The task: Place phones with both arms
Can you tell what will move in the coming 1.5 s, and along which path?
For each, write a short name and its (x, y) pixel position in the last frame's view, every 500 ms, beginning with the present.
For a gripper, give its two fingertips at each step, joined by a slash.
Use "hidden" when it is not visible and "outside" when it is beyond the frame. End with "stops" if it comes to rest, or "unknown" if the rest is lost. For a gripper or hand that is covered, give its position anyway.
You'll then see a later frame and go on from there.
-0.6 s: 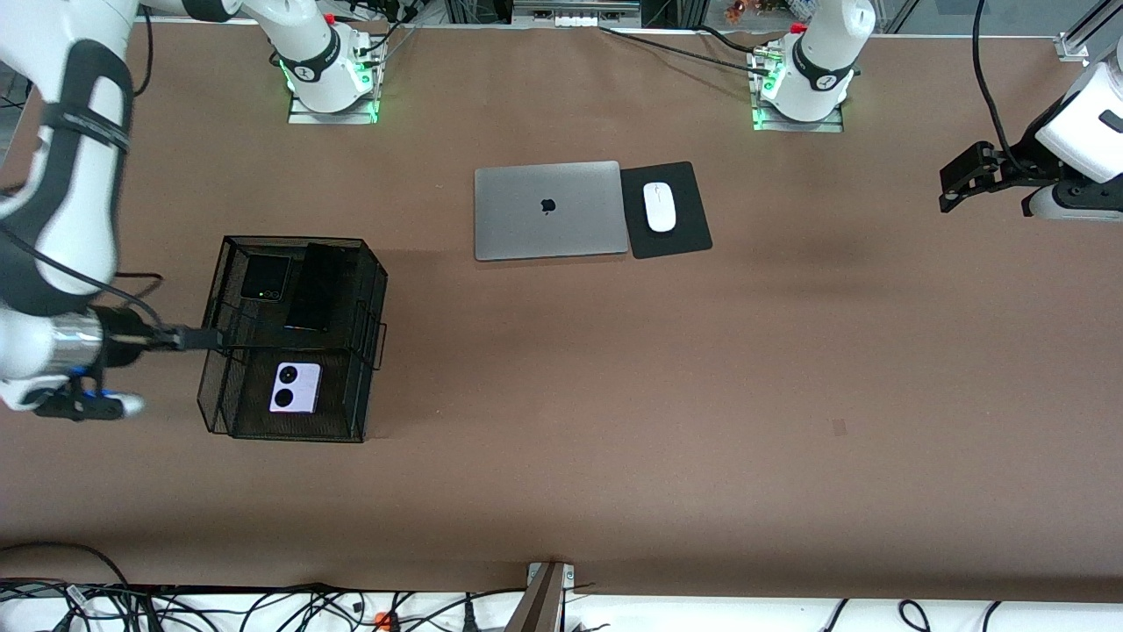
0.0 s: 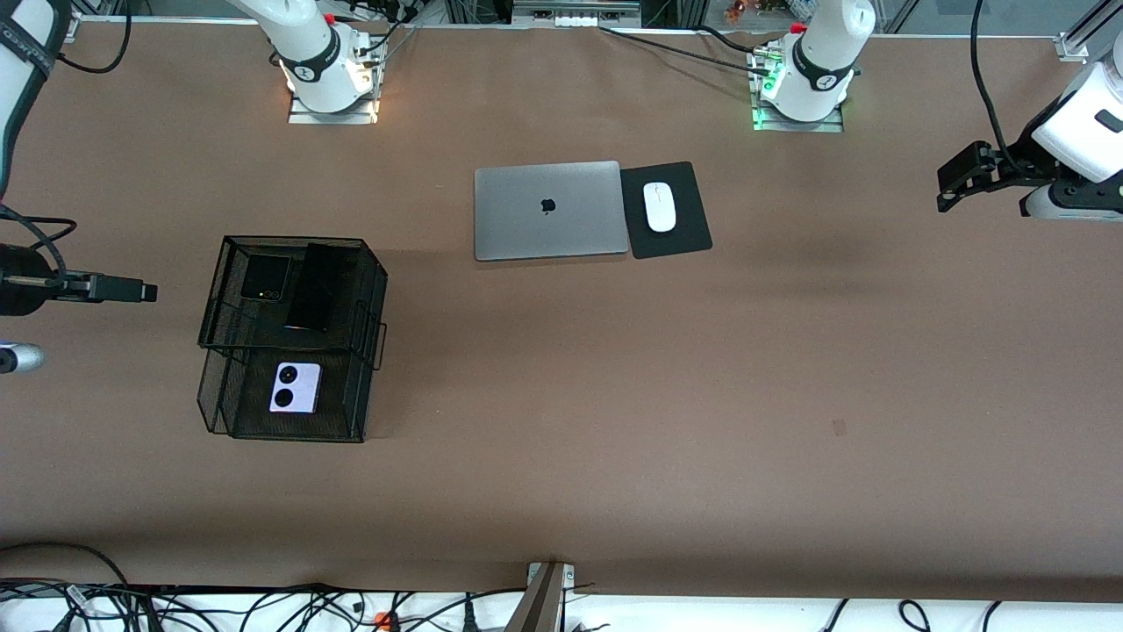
robot's right gripper: (96, 289)/(154, 293) (90, 296)/(151, 300) (59, 301)/(119, 303) (60, 283)/(126, 284)

